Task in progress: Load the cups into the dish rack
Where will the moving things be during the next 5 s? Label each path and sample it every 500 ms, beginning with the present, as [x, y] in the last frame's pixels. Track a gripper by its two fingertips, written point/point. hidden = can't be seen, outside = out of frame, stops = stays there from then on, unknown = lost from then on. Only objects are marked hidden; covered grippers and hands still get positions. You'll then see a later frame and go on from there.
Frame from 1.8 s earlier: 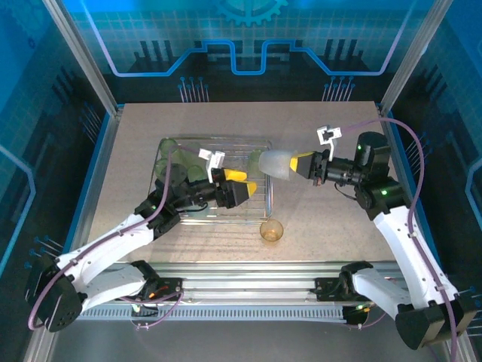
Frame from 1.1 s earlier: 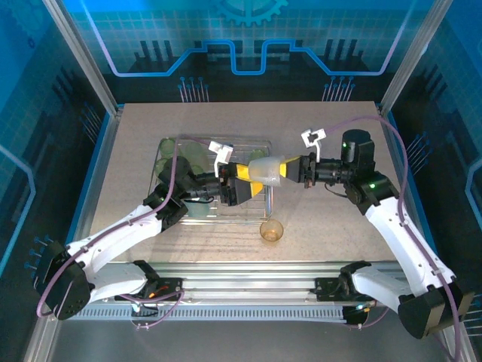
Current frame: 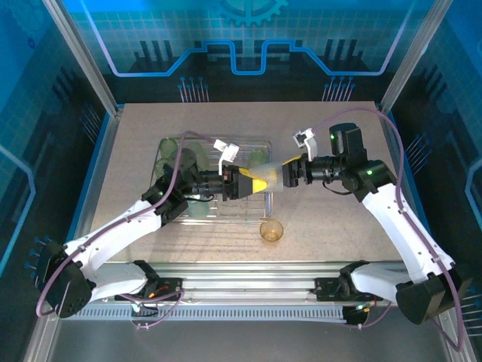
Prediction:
frosted clear cup: [266, 177] [258, 168] [250, 169] [250, 187] [251, 188] [252, 185] [254, 183] [255, 181] stops
robot's left gripper: [262, 179]/[263, 182] [241, 165]/[252, 168] [240, 168]/[253, 173] [246, 186]/[253, 196] [252, 179]/[255, 192] [249, 176]/[251, 189] [248, 176]/[250, 189] [248, 170]/[249, 185] [249, 163]/[250, 188] [242, 159]/[249, 186] [228, 163]/[245, 189]
robot's right gripper: [273, 173]/[283, 167] [318, 167]/[341, 163] [323, 174]/[349, 168] [319, 178]/[345, 172] [321, 179]/[349, 172] [321, 179]/[350, 172] [321, 179]/[350, 172] [320, 179]/[350, 172] [318, 179]/[348, 172] [319, 178]/[346, 174] [312, 176]/[333, 177]

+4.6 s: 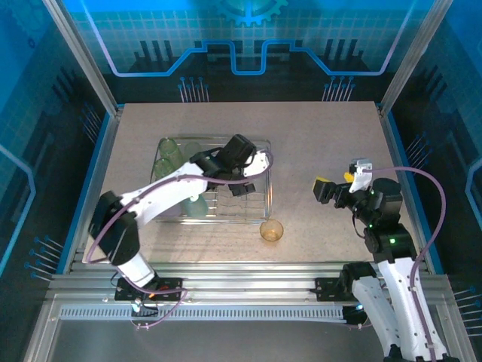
amber translucent cup: [271, 231] [271, 231] [271, 231] [271, 231] [273, 231] [280, 228] [294, 214] [302, 194] [289, 184] [284, 182] [280, 182]
robot's left gripper: [239, 156]/[248, 184] [229, 165]/[247, 190] [224, 171]/[244, 196] [224, 178]/[243, 201] [222, 178]/[241, 202] [221, 178]/[240, 201] [214, 165]/[238, 179] [255, 173]/[265, 190] [268, 177]/[268, 195] [273, 176]/[271, 192] [275, 179]/[272, 191]
robot's right gripper: [318, 178]/[344, 174] [299, 183]/[320, 185] [276, 214]/[296, 210] [276, 227]/[291, 222] [281, 227]/[292, 224] [286, 227]/[293, 225] [307, 210]/[307, 210] [312, 185]/[312, 185] [303, 174]/[303, 174] [298, 171]/[298, 171] [293, 172]/[293, 172]

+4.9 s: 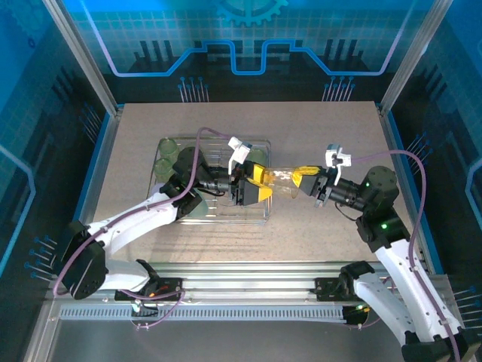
amber translucent cup: [281, 182] [279, 182] [280, 180] [263, 167] [253, 182] [252, 186] [254, 190] [255, 194] [256, 196] stops
robot's left gripper: [275, 178]/[272, 191] [276, 181]/[274, 188] [278, 180]/[278, 186] [258, 168]/[269, 172] [243, 179]/[256, 185] [239, 179]/[251, 188] [241, 187]/[252, 196] [241, 190]/[254, 199] [243, 191]/[254, 201] [245, 191]/[256, 201] [245, 195]/[255, 205]
robot's right gripper: [294, 172]/[294, 172] [289, 172]/[289, 172] [287, 175]/[293, 170] [308, 173]/[325, 170] [318, 180]/[336, 177] [319, 185]/[338, 183] stops

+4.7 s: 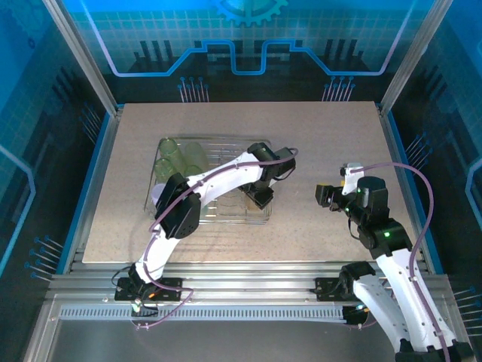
frosted clear cup: hidden hidden hidden hidden [258, 174] [258, 174] [264, 174] [270, 175] [276, 175] [279, 175] [281, 175]
amber translucent cup: [256, 198] [257, 198] [257, 198] [258, 198] [258, 198] [258, 198] [264, 198] [270, 198] [276, 198] [279, 198] [282, 198]
wire dish rack: [210, 179] [211, 179] [212, 178] [213, 178] [213, 178] [213, 178] [219, 178] [226, 179] [232, 179] [235, 179] [237, 179]
tall green cup: [172, 152] [173, 153] [173, 153] [174, 153] hidden [174, 153] [180, 153] [186, 153] [192, 153] [194, 153] [197, 154]
tall green cup: [169, 175] [170, 175] [170, 175] [171, 176] [171, 176] [171, 176] [177, 176] [183, 176] [189, 176] [194, 176] [198, 177]
pale green frosted cup: [196, 156] [196, 156] [197, 156] [197, 156] [197, 156] [197, 156] [204, 156] [210, 156] [216, 156] [218, 156] [220, 157]
short green cup: [197, 178] [197, 178] [197, 179] [197, 179] [197, 179] [197, 179] [203, 179] [209, 178] [215, 178] [220, 178] [224, 179]
light green cup: hidden hidden hidden [258, 156] [258, 156] [258, 156] [264, 156] [270, 156] [276, 156] [278, 156] [280, 157]
lavender cup: [167, 201] hidden hidden hidden [169, 201] [169, 201] [176, 200] [182, 200] [188, 200] [191, 201] [193, 201]
teal cup: [196, 204] [196, 204] [196, 204] [196, 204] [196, 204] [196, 204] [202, 203] [208, 203] [215, 203] [217, 203] [219, 203]
robot's left gripper: [246, 193]/[257, 204] [243, 194]/[256, 206] [240, 189]/[257, 208] [238, 186]/[257, 204] [157, 155]/[187, 156] [98, 186]/[118, 165] [124, 196]/[143, 177] [138, 191]/[157, 173] [147, 184]/[166, 168] [144, 176]/[162, 163] [155, 167]/[176, 165]
robot's right gripper: [320, 185]/[341, 183] [320, 185]/[341, 183] [321, 185]/[342, 183] [322, 185]/[343, 185] [320, 188]/[341, 189] [333, 186]/[352, 193] [337, 183]/[355, 191] [338, 183]/[356, 190] [335, 181]/[352, 189] [327, 172]/[348, 179] [315, 174]/[340, 173]

